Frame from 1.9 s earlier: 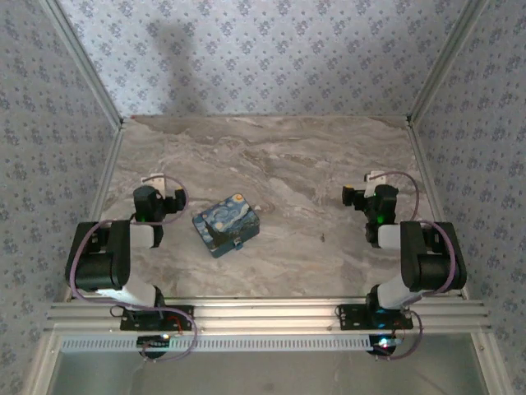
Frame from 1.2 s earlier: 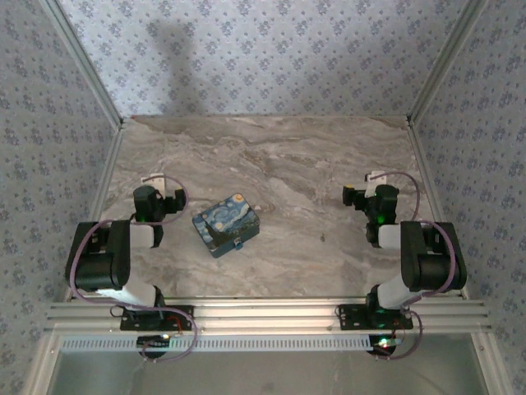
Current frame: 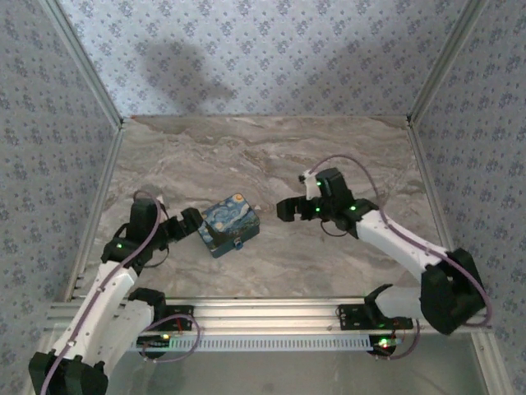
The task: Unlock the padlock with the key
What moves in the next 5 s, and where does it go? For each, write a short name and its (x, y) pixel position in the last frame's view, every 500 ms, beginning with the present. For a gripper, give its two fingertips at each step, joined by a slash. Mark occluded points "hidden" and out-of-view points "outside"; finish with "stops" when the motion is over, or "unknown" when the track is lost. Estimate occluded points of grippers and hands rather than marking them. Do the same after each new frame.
blue Starry Night tin box: (226, 225) (226, 225) (238, 212) (246, 202) (251, 196) stops
small blue padlock: (238, 244) (238, 244) (242, 234) (248, 224) (250, 218) stops
robot's left gripper: (176, 231)/(198, 217) (201, 239)/(218, 224) (211, 219)/(227, 204) (225, 191)/(242, 179) (207, 182)/(226, 170) (214, 208)/(237, 203) (214, 216)/(237, 211) (214, 216)/(237, 211) (214, 216)/(237, 211) (214, 216)/(237, 211) (218, 214)/(239, 205)
robot's right gripper: (278, 209)/(301, 204) (241, 215)/(260, 212) (248, 207)/(263, 207) (259, 199)/(274, 201) (286, 192)/(309, 196) (307, 222)/(330, 224) (317, 244)/(330, 245) (319, 239)/(329, 239) (321, 240)/(327, 240) (322, 238)/(323, 238) (315, 227)/(315, 227)

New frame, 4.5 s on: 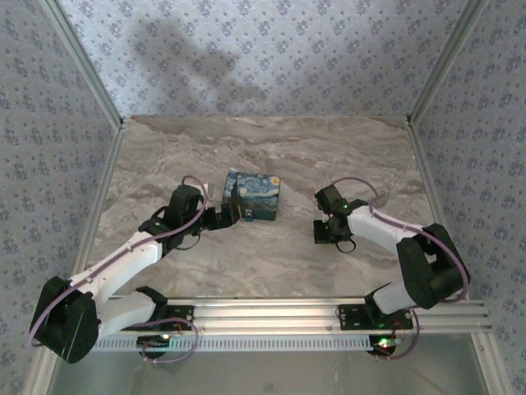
small metal key: hidden hidden hidden (276, 213) (263, 215) hidden hidden hidden hidden hidden hidden
robot's left gripper: (214, 216)/(237, 211) (218, 214)/(239, 206) (228, 208)/(241, 192) (249, 213)/(257, 197) (262, 218)/(270, 202) (265, 220)/(273, 204) (265, 221)/(274, 204) (266, 221)/(275, 202) (267, 218)/(276, 200) (268, 217)/(275, 200) (269, 214)/(275, 201)
robot's right gripper: (322, 238)/(323, 238) (315, 227)/(316, 227) (300, 216)/(300, 216) (280, 213)/(281, 212) (268, 218)/(268, 218) stops

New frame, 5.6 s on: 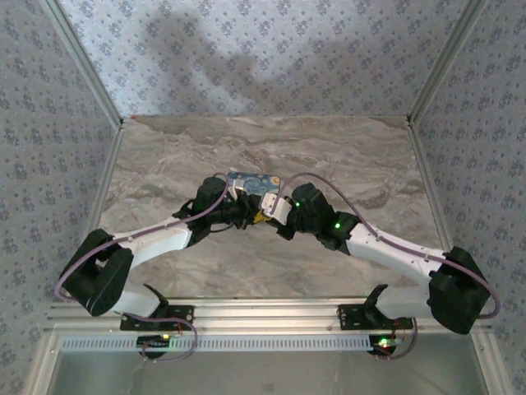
robot's left gripper: (269, 210)/(271, 207) (269, 210)/(269, 210) (256, 184)/(256, 184) (258, 175)/(258, 175) (258, 170)/(258, 170) (258, 169)/(258, 169) (255, 171)/(258, 171) (252, 175)/(256, 176) (255, 181)/(259, 181) stops
robot's right gripper: (266, 216)/(266, 215) (269, 217)/(269, 216) (279, 205)/(290, 193) (263, 196)/(270, 187) (258, 186)/(261, 180) (254, 182)/(256, 180) (258, 180)/(258, 180) (262, 185)/(263, 185) (261, 188)/(261, 188) stops

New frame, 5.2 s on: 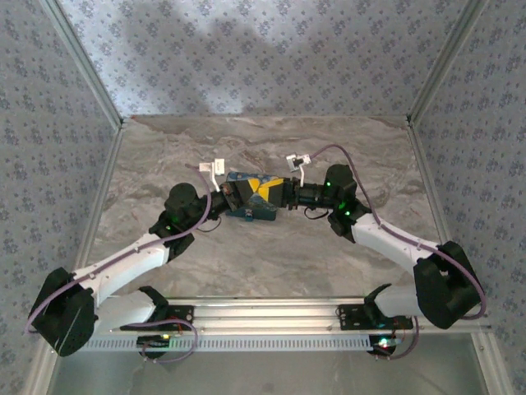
robot's left gripper: (258, 182)/(258, 182) (258, 181)/(258, 181) (257, 181)/(257, 181) (257, 180)/(257, 180) (258, 181)/(258, 181) (249, 183)/(256, 182) (223, 206)/(240, 207) (224, 222)/(242, 225) (227, 223)/(244, 225) (234, 220)/(250, 222) (238, 218)/(251, 219)
robot's right gripper: (259, 191)/(261, 188) (257, 192)/(259, 190) (258, 190)/(258, 189) (259, 189)/(259, 189) (262, 189)/(262, 189) (271, 188)/(271, 188) (267, 190)/(268, 190) (256, 187)/(256, 187) (256, 190)/(256, 190) stops

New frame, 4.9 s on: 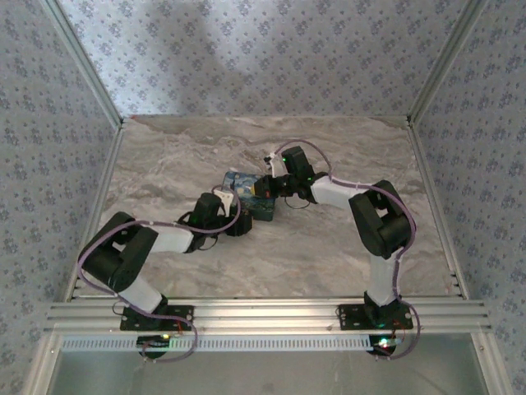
small metal key: (248, 189) (248, 189) (248, 189) (248, 189) (247, 189) (247, 189) (248, 191) (265, 206) (263, 219) (261, 233) (261, 230)
robot's left gripper: (237, 219)/(251, 220) (240, 216)/(251, 217) (242, 215)/(251, 216) (249, 217)/(258, 218) (245, 216)/(253, 215) (246, 216)/(252, 215) (247, 216)/(251, 215) (250, 217)/(253, 216) stops
robot's right gripper: (252, 191)/(253, 191) (253, 190)/(253, 190) (253, 190)/(253, 190) (252, 190)/(253, 190) (252, 190)/(252, 190) (252, 190)/(252, 190) (253, 191)/(253, 191) (270, 206)/(270, 206) (269, 235)/(269, 235) (266, 233)/(266, 233) (265, 228)/(265, 228)

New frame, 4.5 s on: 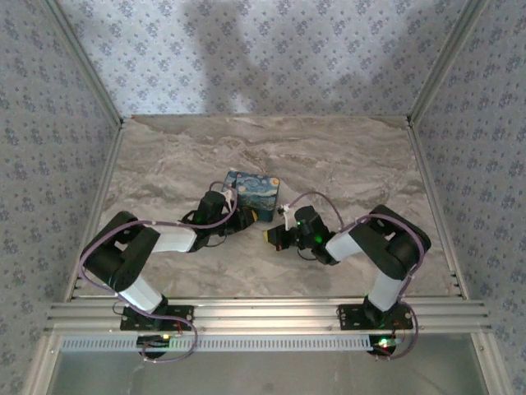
small metal key: (261, 233) (261, 230) (261, 227) (259, 225) (258, 223) stops
robot's right gripper: (266, 233)/(266, 233) (265, 228)/(265, 228) (264, 228)/(264, 228) (261, 226)/(262, 226) stops

